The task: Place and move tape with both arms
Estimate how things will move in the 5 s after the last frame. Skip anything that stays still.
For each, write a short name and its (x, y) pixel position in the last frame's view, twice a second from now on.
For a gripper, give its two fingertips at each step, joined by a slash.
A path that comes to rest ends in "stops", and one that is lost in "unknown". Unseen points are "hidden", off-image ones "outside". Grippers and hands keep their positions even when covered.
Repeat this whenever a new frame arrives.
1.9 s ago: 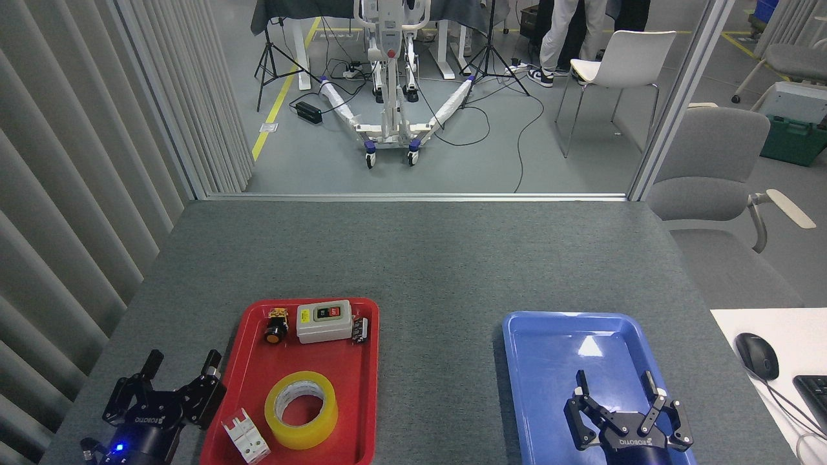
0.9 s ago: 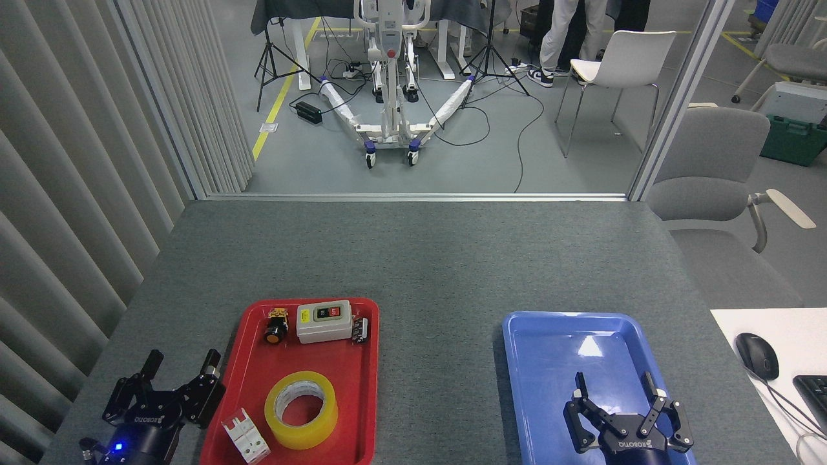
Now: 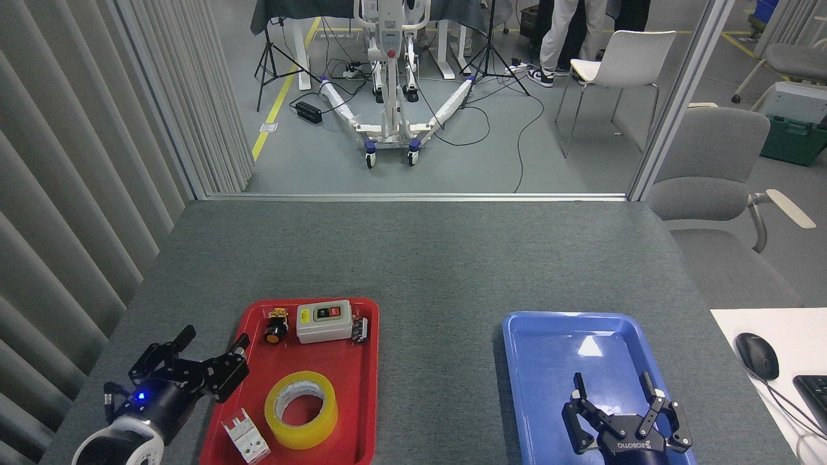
yellow tape roll: (301, 409) (301, 409) (301, 409) (301, 409) (301, 409) (301, 409) (312, 403) (362, 377) (433, 356) (470, 364) (475, 360)
robot's left gripper: (195, 328)/(244, 335) (241, 346)/(284, 360) (246, 337)/(285, 362) (255, 351)/(294, 376) (267, 373)/(305, 398) (263, 380)/(292, 399) (285, 402)/(285, 402) (345, 352)/(345, 352) (433, 337)/(433, 337) (463, 351)/(463, 351) (467, 344)/(467, 344)

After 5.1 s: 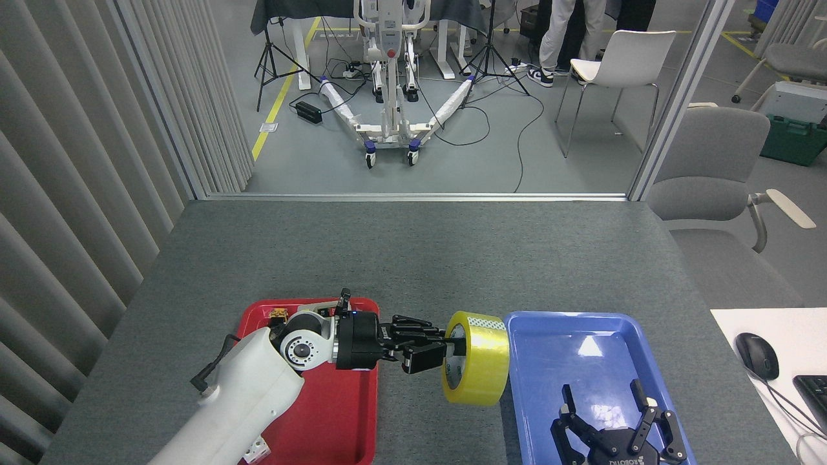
yellow tape roll: (476, 359) (477, 357) (483, 364) (497, 390) (499, 399) (501, 410) (515, 409) (565, 384) (612, 367) (614, 383) (607, 397)
robot's left gripper: (468, 343)/(468, 343) (469, 341)/(469, 341) (476, 347)/(476, 347) (491, 372)/(491, 372) (493, 377)/(493, 377) (472, 363)/(487, 395) (361, 305)/(381, 310) (205, 325)/(259, 329) (203, 342)/(258, 344) (195, 335)/(250, 338) (194, 337)/(248, 339)
robot's right gripper: (632, 381)/(569, 386) (570, 382)/(519, 419) (547, 382)/(513, 440) (510, 395)/(482, 456) (480, 422)/(469, 448) (473, 438)/(473, 438) (480, 441)/(480, 441) (539, 397)/(539, 397) (587, 372)/(587, 372) (585, 403)/(585, 403) (580, 400)/(580, 400)

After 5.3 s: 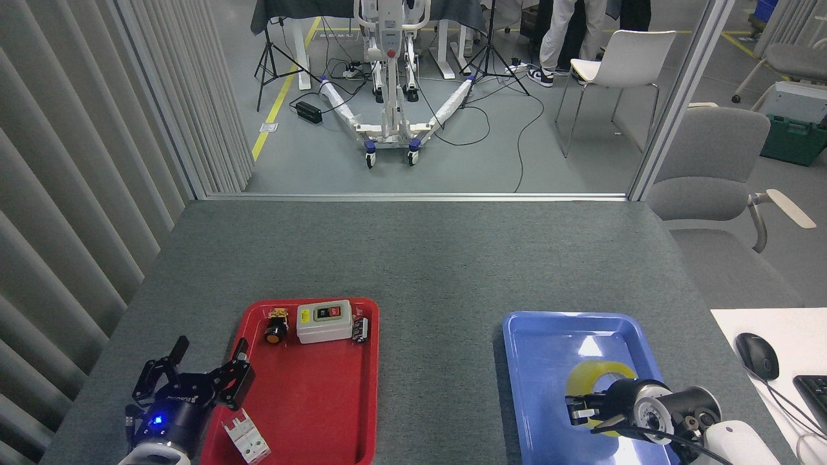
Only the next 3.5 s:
robot's left gripper: (186, 335)/(241, 336) (172, 314)/(228, 317) (167, 318)/(223, 316) (153, 355)/(210, 353) (155, 355)/(212, 356) (163, 359)/(219, 359) (177, 362)/(232, 364) (174, 363)/(230, 365)
robot's right gripper: (576, 399)/(574, 400) (604, 397)/(560, 406) (601, 386)/(554, 395) (649, 310)/(594, 315) (650, 349)/(593, 351) (654, 369)/(595, 367) stops

